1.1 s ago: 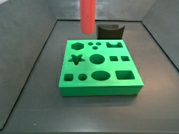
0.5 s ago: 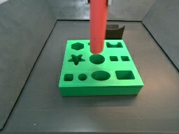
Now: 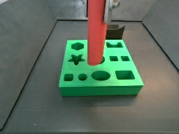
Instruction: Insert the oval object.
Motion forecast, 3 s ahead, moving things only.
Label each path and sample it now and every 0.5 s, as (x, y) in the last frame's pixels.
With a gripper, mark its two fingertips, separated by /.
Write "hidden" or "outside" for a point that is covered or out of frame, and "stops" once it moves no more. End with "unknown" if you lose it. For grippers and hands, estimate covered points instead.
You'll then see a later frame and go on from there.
red oval peg: (96, 31) (95, 39) (95, 46) (101, 46) (106, 51) (102, 54) (99, 57)
green shape sorter block: (100, 68) (100, 68) (100, 68) (100, 68) (100, 68) (98, 67) (97, 67)
robot gripper: (107, 23)/(87, 17) (102, 36)/(90, 26) (98, 45)/(94, 34) (102, 45)/(103, 34) (107, 51)/(108, 39) (102, 56)/(104, 43) (98, 60)/(100, 48)

